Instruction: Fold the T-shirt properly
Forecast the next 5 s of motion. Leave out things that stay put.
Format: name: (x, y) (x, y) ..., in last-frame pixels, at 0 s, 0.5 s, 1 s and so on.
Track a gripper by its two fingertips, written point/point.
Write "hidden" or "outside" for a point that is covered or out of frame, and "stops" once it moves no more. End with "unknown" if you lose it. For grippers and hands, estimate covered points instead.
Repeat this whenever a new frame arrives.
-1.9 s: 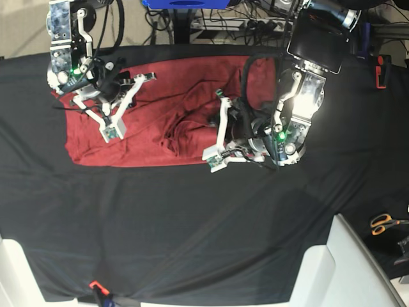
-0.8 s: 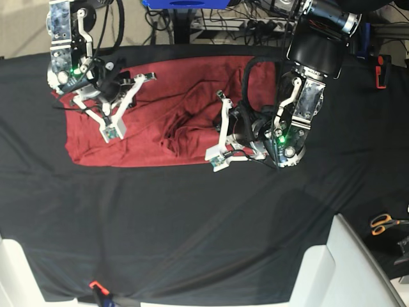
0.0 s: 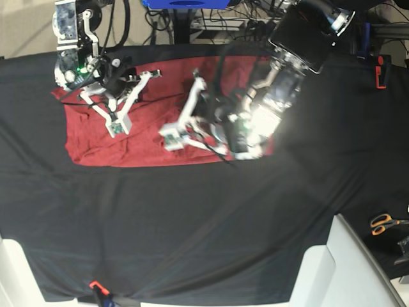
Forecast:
robot's left gripper: (188, 108)/(188, 108) (164, 82)/(164, 81) (163, 78)/(163, 77) (150, 103)/(150, 78) (328, 135)/(328, 135) (335, 92)/(335, 92) (354, 93)/(353, 93) (370, 89)/(370, 89) (371, 88)/(371, 88) (397, 87)/(397, 87) (395, 79)/(395, 79)
robot's right gripper: (139, 103)/(138, 103) (139, 103)/(138, 103) (139, 99)/(138, 100) (138, 104)/(137, 105) (197, 132)/(196, 133) (223, 130)/(223, 131) (193, 150)/(192, 150) (169, 162)/(168, 162) (82, 201)/(50, 188) (51, 158)/(38, 137) (95, 135)/(79, 122)

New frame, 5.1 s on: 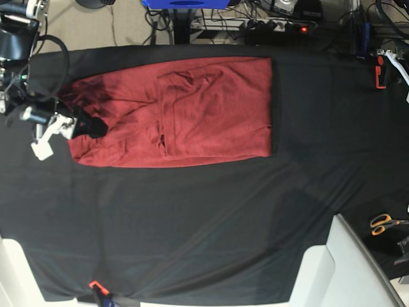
red T-shirt: (173, 113) (174, 113) (176, 113) (179, 113) (180, 113) (180, 113) (180, 113) (182, 113) (187, 113) (198, 112) (206, 111)
robot's left gripper: (396, 80)/(396, 80) (395, 81)/(395, 80) (395, 80)/(395, 80) (395, 80)/(395, 80) (395, 80)/(395, 80) (395, 80)/(395, 80) (395, 83)/(395, 83) (389, 82)/(389, 82) (383, 77)/(383, 77) stops
robot's right gripper: (103, 132)/(86, 121) (123, 132)/(105, 124) (134, 129)/(115, 122) (134, 118)/(126, 115) (132, 118)/(128, 116) (132, 128)/(123, 123) (129, 127)/(128, 126) (119, 128)/(118, 127) (132, 137)/(130, 136) (170, 128)/(167, 128) (187, 135)/(185, 135)

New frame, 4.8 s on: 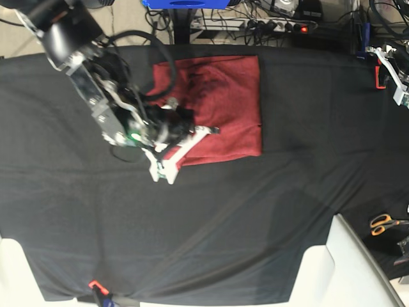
red T-shirt: (204, 111) (208, 111) (208, 111) (211, 110) stops
robot's left gripper: (383, 77)/(383, 77) (383, 73)/(383, 73) (384, 69)/(384, 69) (384, 69)/(384, 69) (384, 68)/(384, 68) (384, 69)/(384, 69) (384, 70)/(384, 70) (384, 71)/(384, 70) (385, 71)/(385, 71) (390, 79)/(389, 79) (394, 79)/(394, 79)
robot's right gripper: (190, 135)/(188, 134) (203, 127)/(201, 127) (199, 131)/(196, 131) (216, 125)/(214, 125) (213, 131)/(211, 131) (225, 128)/(204, 131) (246, 121)/(225, 127) (257, 108)/(237, 117) (278, 135)/(256, 147) (212, 118)/(176, 131) (210, 116)/(175, 126)

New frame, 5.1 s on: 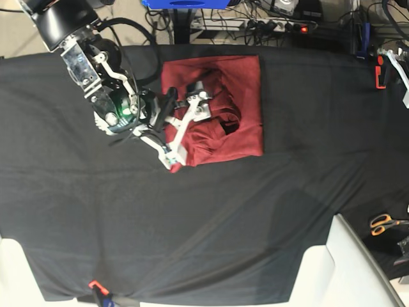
robot's left gripper: (395, 80)/(395, 80) (395, 80)/(395, 80) (391, 69)/(391, 69) stops
robot's right gripper: (207, 115)/(172, 125) (210, 111)/(184, 119) (200, 113)/(197, 114) (230, 85)/(228, 86) (242, 80)/(240, 81) (251, 75)/(250, 76) (255, 72)/(251, 76) (275, 65)/(259, 85) (221, 126)/(198, 130) (211, 138)/(190, 137) (200, 142)/(180, 140)

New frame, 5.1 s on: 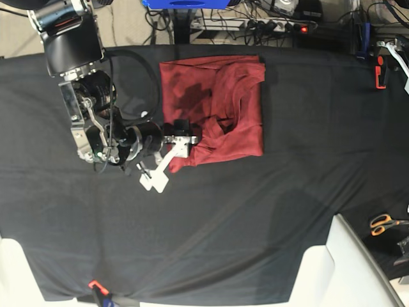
robot's left gripper: (392, 68)/(392, 68) (393, 68)/(392, 68) (393, 68)/(392, 68) (392, 68)/(392, 68) (392, 68)/(392, 68) (392, 68)/(392, 68) (392, 68)/(392, 68) (392, 68)/(392, 68) (360, 74)/(360, 74) (334, 108)/(304, 90) (286, 101)/(256, 89)
robot's right gripper: (198, 142)/(177, 139) (199, 142)/(179, 139) (202, 145)/(181, 142) (198, 142)/(196, 142) (218, 147)/(217, 147) (221, 152)/(220, 152) (249, 151)/(248, 151) (250, 157)/(249, 157) (268, 178)/(241, 183) (176, 172)/(154, 169) (170, 143)/(149, 141)

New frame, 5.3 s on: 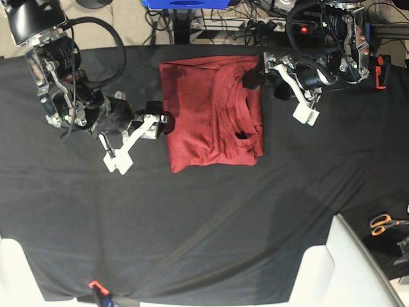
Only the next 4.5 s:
red T-shirt: (213, 111) (213, 111) (212, 111) (212, 110) (222, 112) (226, 121) (228, 139) (214, 144) (208, 145) (209, 146)
robot's left gripper: (277, 97)/(248, 88) (259, 105)/(233, 101) (243, 108)/(218, 106) (232, 102)/(228, 102) (247, 110)/(243, 108) (239, 135)/(237, 130) (245, 159)/(245, 154) (206, 166)/(207, 160) (205, 165)/(204, 160) (212, 162)/(211, 158)
robot's right gripper: (170, 133)/(149, 131) (170, 129)/(149, 127) (170, 126)/(149, 124) (155, 124)/(134, 122) (150, 124)/(130, 122) (151, 125)/(130, 123) (138, 136)/(118, 132) (132, 141)/(112, 136) (124, 140)/(105, 135) (124, 140)/(105, 134)

